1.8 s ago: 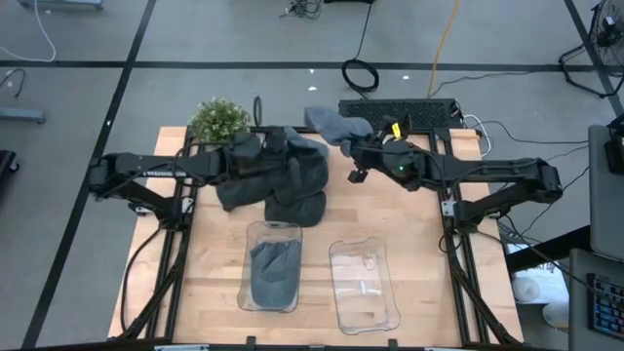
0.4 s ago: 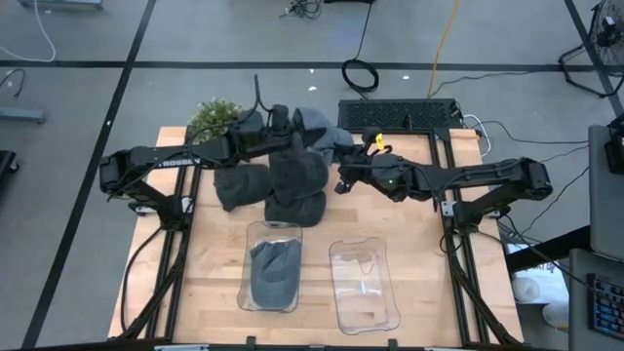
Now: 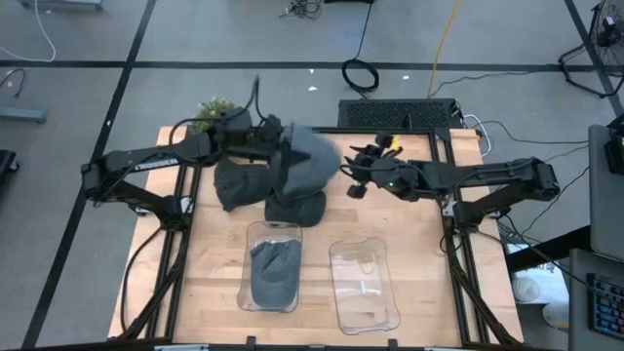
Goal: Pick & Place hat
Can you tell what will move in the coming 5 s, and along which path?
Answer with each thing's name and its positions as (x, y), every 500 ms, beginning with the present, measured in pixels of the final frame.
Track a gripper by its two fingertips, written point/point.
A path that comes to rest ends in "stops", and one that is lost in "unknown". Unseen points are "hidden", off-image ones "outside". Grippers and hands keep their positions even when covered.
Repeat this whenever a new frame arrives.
blue-grey baseball cap: (307, 160) (304, 211) (297, 227) (306, 226) (316, 224) (324, 201) (332, 165) (343, 142) (347, 156) (344, 172) (332, 173)
robot's left gripper: (310, 160)/(310, 160) (295, 219)/(295, 219) (291, 225)/(291, 225) (304, 223)/(304, 223) (309, 215)/(309, 216) (323, 191)/(320, 198) (291, 120)/(297, 141) (301, 144)/(305, 163) (313, 148)/(315, 168) (314, 157)/(312, 177) (314, 176)/(310, 190)
robot's right gripper: (347, 156)/(351, 147) (336, 184)/(338, 170) (337, 199)/(332, 188) (336, 220)/(327, 211) (342, 237)/(332, 229) (341, 244)/(341, 244) (327, 220)/(327, 220) (334, 171)/(334, 171) (336, 195)/(336, 195) (336, 205)/(336, 205) (335, 203)/(335, 203)

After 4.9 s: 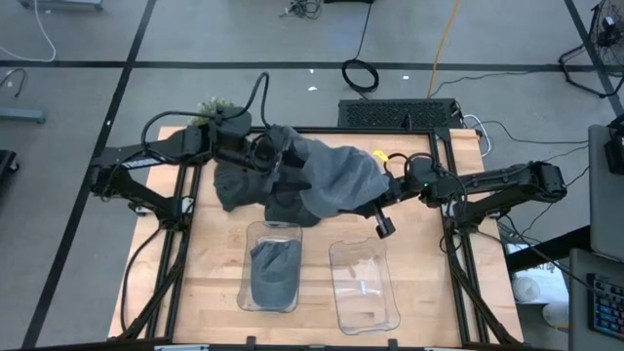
blue-grey baseball cap: (339, 178) (312, 160) (285, 164) (267, 210) (270, 270) (273, 274) (275, 274) (271, 271) (267, 268) stops
robot's left gripper: (315, 170)/(310, 188) (307, 189)/(307, 190) (273, 185)/(273, 185) (259, 227)/(259, 227) (255, 291)/(255, 291) (261, 297)/(260, 297) (264, 292)/(263, 296) (262, 285)/(256, 299) (251, 260)/(254, 270) (247, 257)/(251, 268) (237, 240)/(245, 251)
robot's right gripper: (337, 208)/(337, 208) (333, 205)/(331, 198) (337, 205)/(336, 184) (344, 201)/(344, 182) (344, 198)/(343, 180) (344, 197)/(343, 178) (344, 198)/(343, 179) (344, 199)/(343, 181) stops

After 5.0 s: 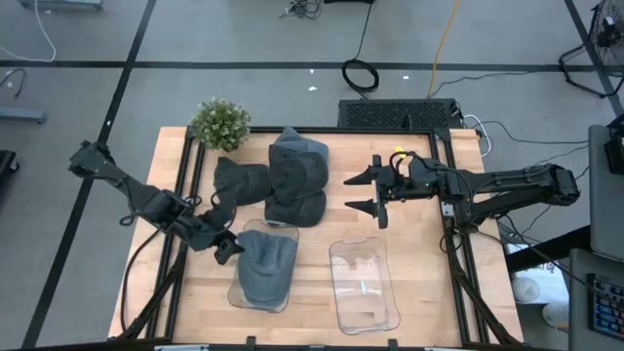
robot's left gripper: (237, 238)/(244, 249) (261, 252)/(260, 271) (260, 266)/(260, 275) (265, 269)/(265, 271) (271, 265)/(271, 266) (267, 216)/(267, 217) (268, 171)/(273, 175) (262, 165)/(274, 167) (268, 172)/(280, 173) (291, 171)/(300, 172) (301, 161)/(308, 163)
robot's right gripper: (345, 203)/(344, 184) (345, 203)/(344, 184) (345, 203)/(344, 184) (345, 204)/(344, 185) (343, 200)/(344, 182) (335, 184)/(339, 171) (335, 177)/(337, 161) (334, 187)/(335, 170) (334, 193)/(334, 176) stops

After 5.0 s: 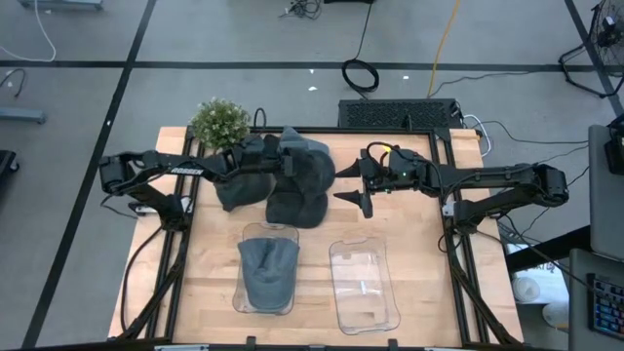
black baseball cap: (307, 175) (307, 182) (303, 194) (290, 217) (298, 227) (296, 236) (299, 240) (309, 242) (308, 239) (300, 233) (298, 217)
robot's left gripper: (301, 161)/(308, 163) (308, 178)/(310, 179) (310, 183)/(310, 183) (281, 231)/(281, 231) (288, 233)/(288, 233) (295, 232)/(295, 232) (292, 248)/(292, 248) (299, 235)/(299, 235) (302, 227)/(302, 227) (301, 205)/(299, 210) (272, 138)/(274, 143)
robot's right gripper: (334, 194)/(334, 177) (333, 193)/(334, 176) (334, 190)/(334, 173) (336, 194)/(334, 181) (325, 204)/(315, 195) (319, 228)/(304, 220) (312, 224)/(300, 214) (334, 256)/(316, 250) (337, 263)/(329, 261) (325, 258)/(325, 258) (318, 249)/(318, 249)

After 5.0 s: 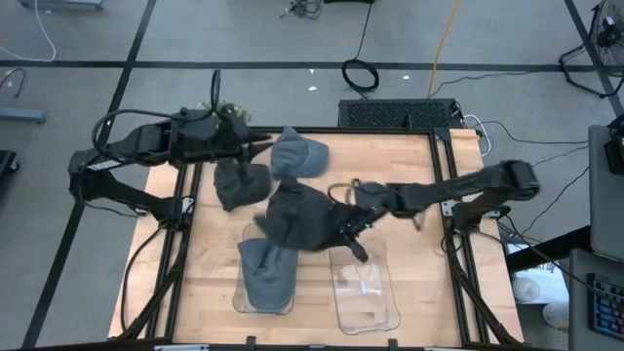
black baseball cap: (298, 217) (336, 246) (365, 270) (358, 277) stops
robot's left gripper: (272, 138)/(274, 143) (264, 123)/(267, 127) (263, 125)/(267, 129) stops
robot's right gripper: (318, 249)/(318, 249) (363, 282)/(363, 282) (370, 303)/(370, 303) (359, 308)/(360, 306) (365, 308)/(371, 298) (367, 303)/(373, 291) (358, 310)/(356, 294) (348, 317)/(345, 301) (346, 311)/(341, 296) (349, 306)/(348, 287) (352, 298)/(353, 282)

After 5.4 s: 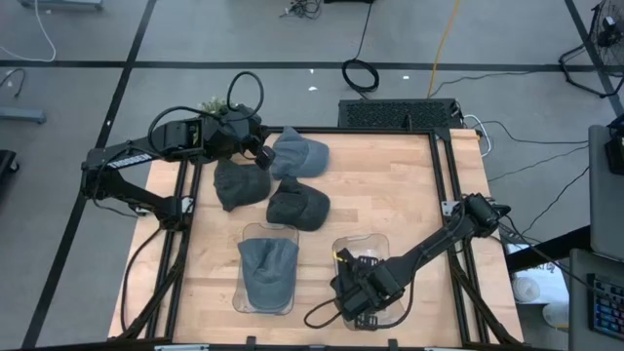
black baseball cap: (358, 279) (345, 297) (344, 320) (344, 311) (341, 317) (340, 321) (340, 321) (340, 321) (340, 321) (340, 321) (332, 321)
clear plastic tray: (368, 282) (349, 302) (338, 314) stops
robot's right gripper: (361, 302)/(361, 293) (360, 308)/(360, 308) (370, 331)/(370, 330) (362, 307)/(361, 306) (358, 302)/(357, 295) (358, 320)/(353, 311) outside/(344, 349) outside/(330, 332) (336, 339)/(326, 321) (335, 336)/(327, 322) (329, 331)/(329, 331)

